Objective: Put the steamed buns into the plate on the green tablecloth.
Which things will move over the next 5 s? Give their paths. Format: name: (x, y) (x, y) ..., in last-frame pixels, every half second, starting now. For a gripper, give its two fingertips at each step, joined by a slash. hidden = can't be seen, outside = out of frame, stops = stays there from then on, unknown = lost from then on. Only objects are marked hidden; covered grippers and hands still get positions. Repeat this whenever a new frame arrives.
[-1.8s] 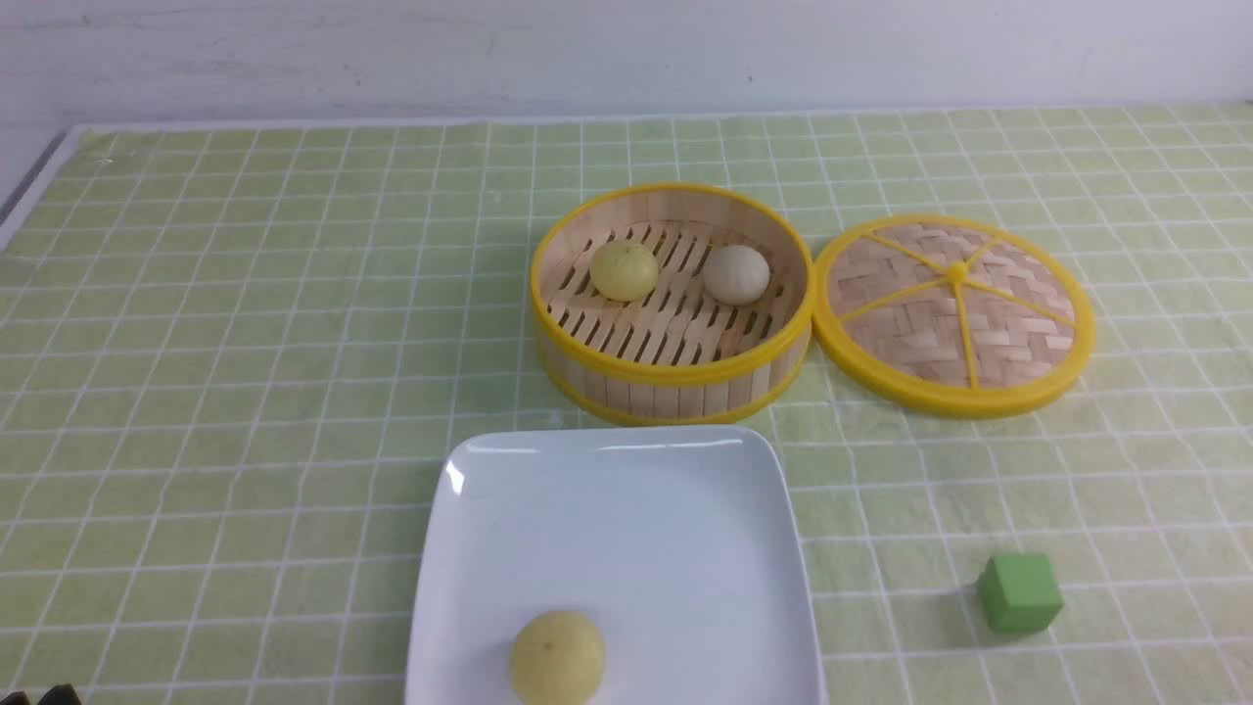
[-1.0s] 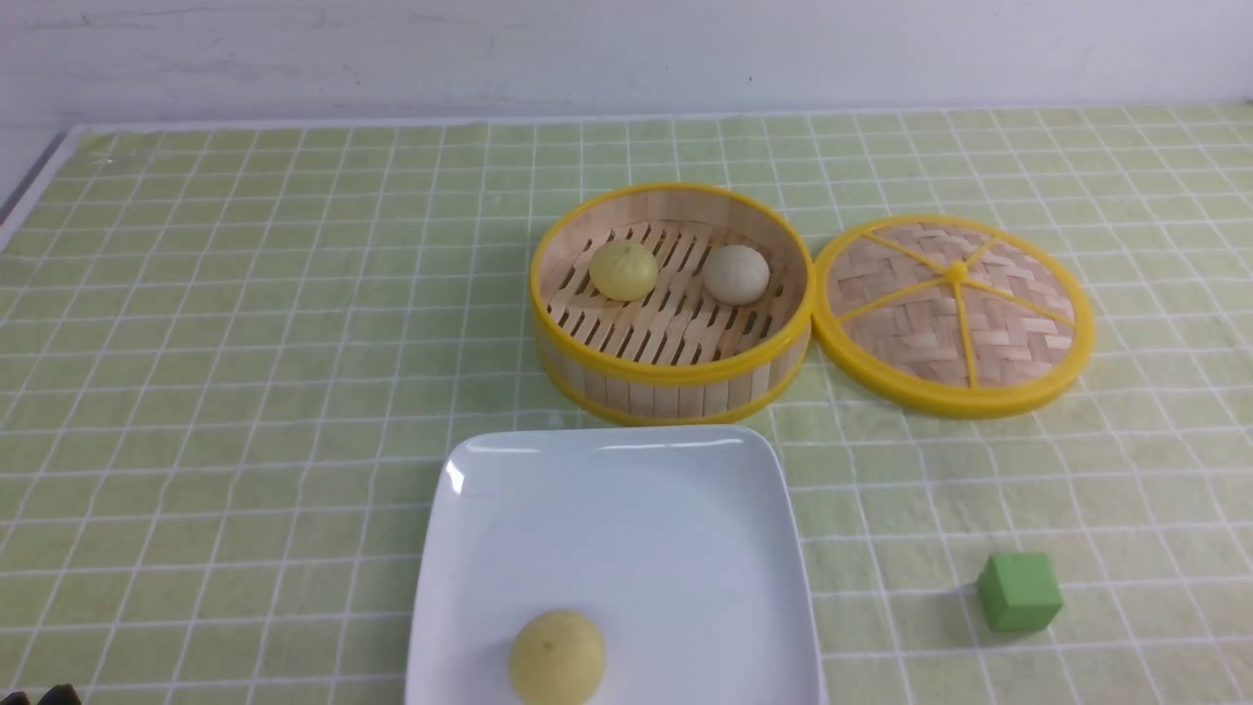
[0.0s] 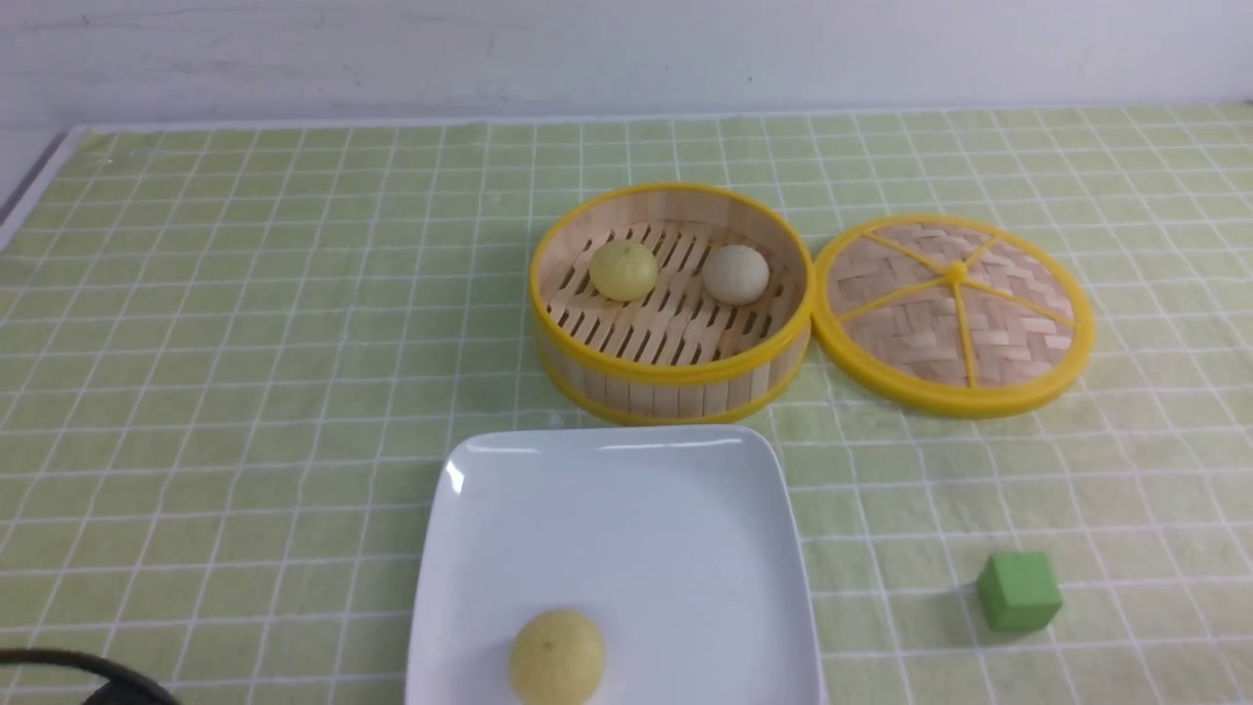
white steamed bun: (736, 274) (736, 274) (736, 274) (736, 274) (736, 274) (735, 275) (720, 378) (696, 548) (694, 589) stops
robot's left gripper: outside/(122, 702) outside/(147, 677) outside (147, 656)/(148, 656) (212, 624)/(221, 621) (208, 622)/(256, 608) (208, 621)/(258, 607) (207, 601)/(256, 587) (219, 592)/(246, 584) (339, 383)/(339, 383) (579, 221)/(625, 209)
robot's right gripper: outside outside outside (1103, 597)/(1107, 597) (783, 365)/(805, 358) (716, 278)/(768, 257) (716, 227)/(721, 225) (679, 581)/(698, 567) (726, 397)/(751, 375) (1110, 468)/(1110, 468) (1048, 582)/(1049, 582)

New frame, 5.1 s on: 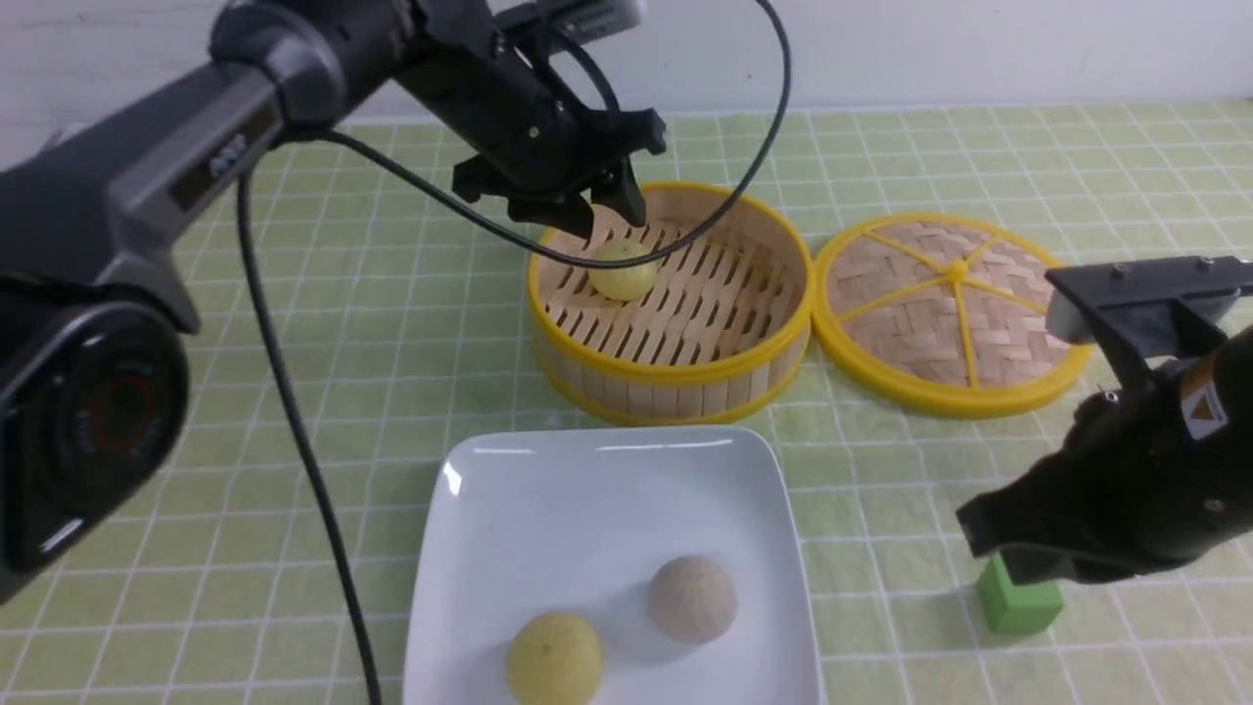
yellow steamed bun: (624, 270) (621, 270) (601, 276) (531, 375) (565, 500) (578, 544) stops
robot's left gripper: (594, 222)/(641, 211) (595, 266)/(638, 260) (603, 258)/(605, 258) (440, 90)/(444, 90) (582, 507)/(586, 508) (555, 511)/(610, 517) (541, 493)/(587, 502) (565, 487)/(565, 487) (562, 496)/(562, 496) (561, 489)/(561, 489) (464, 467)/(465, 467)
robot's right gripper: (1010, 562)/(1012, 562) (991, 556)/(995, 556) (1019, 617)/(1024, 616) (1101, 599)/(1108, 597) (1200, 556)/(1210, 553) outside outside outside outside outside outside

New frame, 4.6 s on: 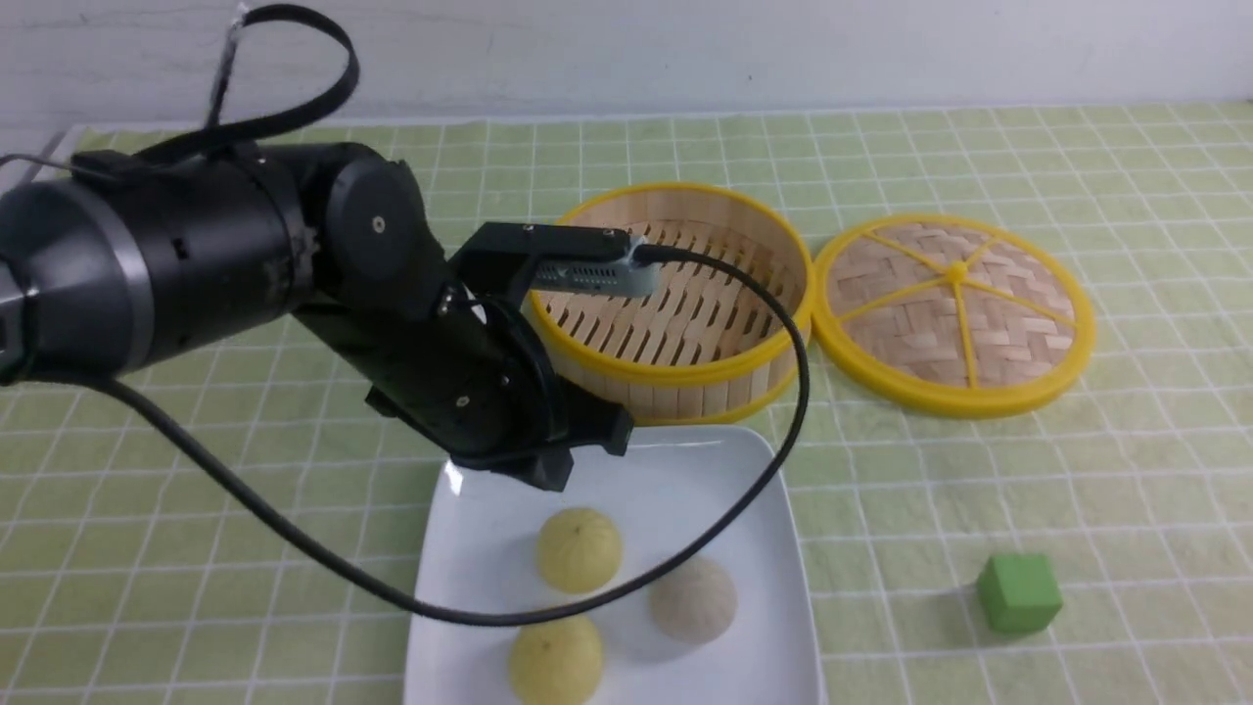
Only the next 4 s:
robot's left gripper: (560, 478)/(560, 478) (428, 458)/(428, 459) (199, 580)/(200, 580) (199, 553)/(199, 553) (222, 599)/(225, 600) (111, 625)/(118, 625) outside stops

